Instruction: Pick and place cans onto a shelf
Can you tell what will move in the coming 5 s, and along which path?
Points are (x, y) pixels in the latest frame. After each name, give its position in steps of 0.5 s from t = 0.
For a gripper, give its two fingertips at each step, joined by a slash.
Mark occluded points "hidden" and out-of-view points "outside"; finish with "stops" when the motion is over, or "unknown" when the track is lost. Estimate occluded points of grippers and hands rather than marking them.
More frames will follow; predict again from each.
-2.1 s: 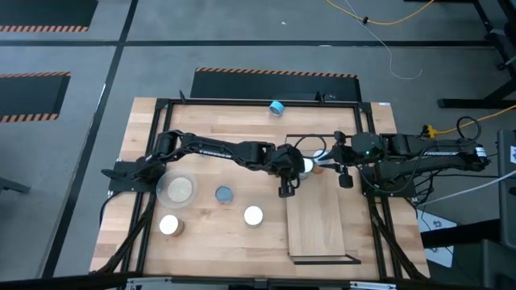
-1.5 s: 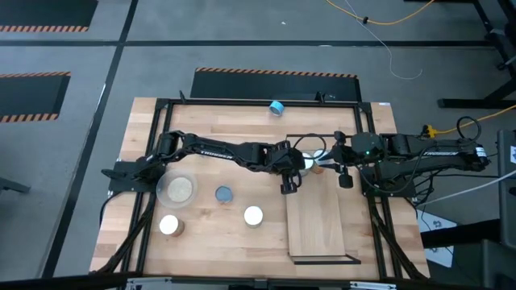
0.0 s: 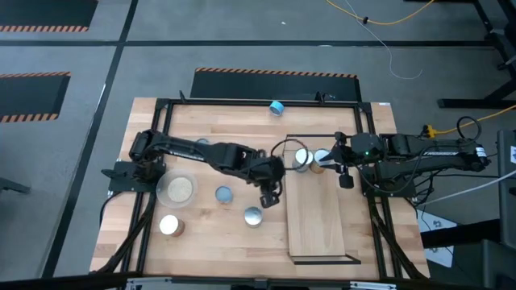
green can with silver lid: (253, 217) (253, 217) hidden hidden hidden (270, 205) (286, 184) (294, 177) (295, 183) (296, 186) (298, 187)
robot's left gripper: (275, 182)/(277, 187) (251, 200)/(254, 205) (247, 204)/(251, 209) (247, 206)/(250, 211) (249, 207)/(250, 208) (258, 202)/(258, 202) (277, 176)/(277, 176) (294, 158)/(294, 158) (293, 170)/(293, 170) (293, 178)/(293, 178) (294, 179)/(294, 179)

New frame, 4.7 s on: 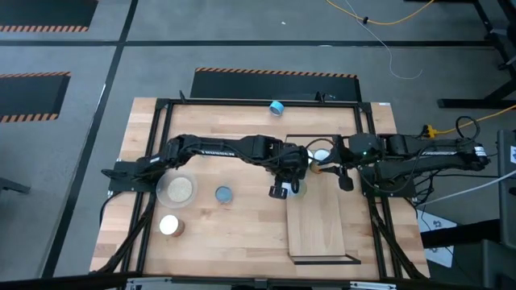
robot's right gripper: (319, 171)/(318, 166) (316, 172)/(315, 167) (309, 176)/(308, 171) (307, 177)/(307, 172) (307, 176)/(306, 171) (307, 176)/(306, 171) (314, 185)/(312, 180) (313, 193)/(311, 188) (311, 193)/(309, 188) (311, 193)/(309, 188) (318, 191)/(315, 187)

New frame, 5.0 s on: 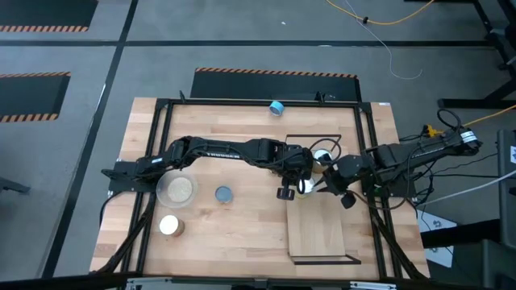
green can with silver lid: (305, 186) (305, 186) (305, 186) (306, 185) (310, 183) (314, 180) stops
robot's right gripper: (318, 191)/(315, 187) (316, 188)/(314, 183) (314, 190)/(312, 185) (314, 189)/(312, 186) (314, 190)/(314, 190) (319, 186)/(319, 186) stops

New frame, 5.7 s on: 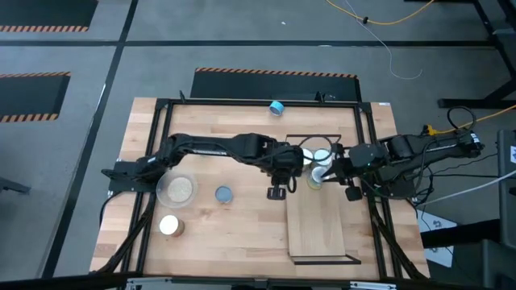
red-orange can with silver lid: (171, 226) (171, 226) (171, 226) hidden hidden hidden hidden hidden hidden hidden (287, 198)
robot's left gripper: (289, 177)/(288, 180) (250, 188)/(250, 191) (201, 204)/(203, 207) (174, 221)/(178, 223) (170, 222)/(176, 223) (174, 224)/(181, 225) (177, 224)/(178, 225) (181, 226)/(181, 226) (216, 237)/(216, 237) (260, 208)/(260, 208) (279, 196)/(279, 196)

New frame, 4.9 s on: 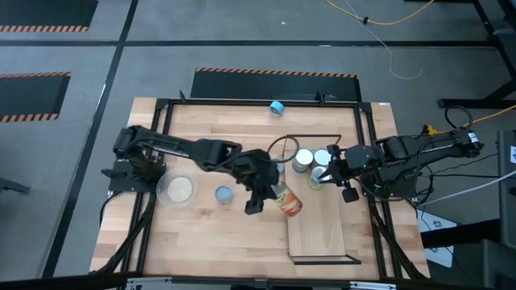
red-orange can with silver lid: (286, 200) (293, 189) (298, 181) (298, 182) (298, 183) (298, 183) (298, 183) (296, 184) (295, 181) (299, 178) (300, 176)
robot's left gripper: (277, 198)/(277, 198) (288, 190)/(288, 190) (291, 183)/(291, 183) (290, 183)/(290, 183) stops
robot's right gripper: (320, 183)/(319, 179) (327, 180)/(325, 176) (320, 179)/(318, 175) (307, 183)/(306, 180) (299, 187)/(297, 183) (297, 181)/(295, 176) (297, 184)/(295, 174) (298, 184)/(296, 179) (298, 183)/(298, 183) (302, 183)/(302, 183) (305, 183)/(305, 183)

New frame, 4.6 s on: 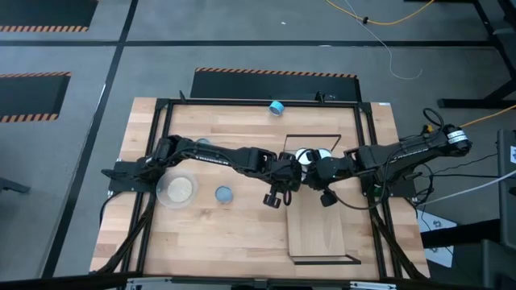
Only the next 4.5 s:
robot's left gripper: (291, 185)/(290, 187) (291, 185)/(290, 187) (291, 185)/(290, 187) (291, 185)/(290, 187) (289, 178)/(289, 180) (289, 177)/(288, 178) (294, 175)/(294, 175) (289, 171)/(289, 171) (249, 157)/(249, 157) (229, 184)/(229, 184)
robot's right gripper: (303, 183)/(303, 183) (305, 183)/(305, 183) (305, 183)/(305, 182) (306, 185)/(305, 181) (309, 182)/(308, 179) (317, 178)/(316, 175) stops

